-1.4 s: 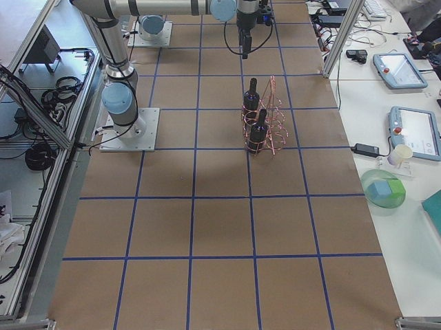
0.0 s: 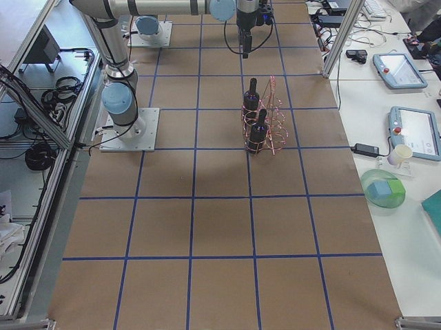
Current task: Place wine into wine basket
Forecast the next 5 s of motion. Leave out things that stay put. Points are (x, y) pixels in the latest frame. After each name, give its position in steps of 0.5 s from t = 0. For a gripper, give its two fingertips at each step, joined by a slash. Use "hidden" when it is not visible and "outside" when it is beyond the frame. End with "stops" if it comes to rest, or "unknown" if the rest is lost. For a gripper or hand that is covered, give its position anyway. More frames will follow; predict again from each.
dark wine bottle: hidden hidden (231, 38) (227, 45) (225, 48) (225, 50) (225, 52) (224, 53) stops
robot's left gripper: outside outside/(249, 1) (229, 15)/(230, 19) (226, 23)/(228, 27) (226, 26)/(228, 30) (226, 28)/(227, 32) (226, 30)/(228, 34) (226, 32)/(228, 35) (225, 32)/(227, 36) (225, 27)/(228, 36) (226, 9)/(229, 20)

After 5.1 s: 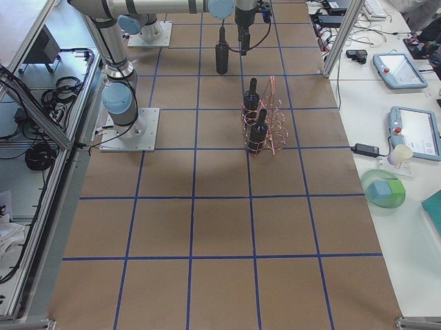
robot's left gripper: (228, 3)/(229, 13) outside outside stops
robot's right gripper: (241, 41)/(243, 54) (236, 33)/(238, 46) (228, 23)/(228, 34) (222, 22)/(222, 32) (222, 26)/(223, 36) (224, 30)/(224, 40) (225, 32)/(225, 41) stops

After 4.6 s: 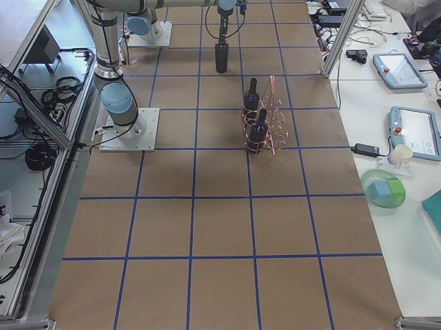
dark wine bottle: (222, 53) (226, 54) (231, 56) (233, 66) (235, 75) (239, 83) (246, 89) (253, 95) (254, 98) (254, 101) (255, 104)
robot's right gripper: (223, 35)/(223, 39) (225, 35)/(226, 39) (231, 35)/(232, 39) (233, 40)/(234, 45) (235, 50)/(236, 55) (239, 62)/(241, 67) (248, 66)/(250, 71) (256, 72)/(258, 77) (257, 76)/(259, 81) (257, 79)/(260, 84) (257, 82)/(260, 87)

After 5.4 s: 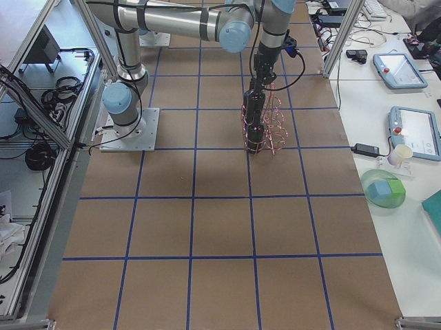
dark wine bottle: (256, 106) (256, 109) (257, 111) (257, 113) (256, 115) stops
robot's right gripper: (258, 83)/(261, 88) (260, 87)/(263, 92) (262, 91)/(265, 96) (261, 93)/(264, 98) (260, 95)/(263, 100) (259, 96)/(262, 101) (257, 97)/(260, 103) (256, 95)/(261, 103) (254, 82)/(263, 96) (252, 65)/(258, 79) (252, 56)/(255, 69)

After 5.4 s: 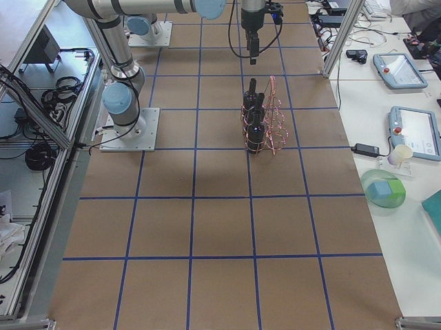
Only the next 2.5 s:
robot's right gripper: (248, 45)/(251, 58) (241, 30)/(246, 44) (240, 29)/(245, 44) (240, 33)/(244, 47) (238, 35)/(242, 49) (238, 38)/(242, 51)

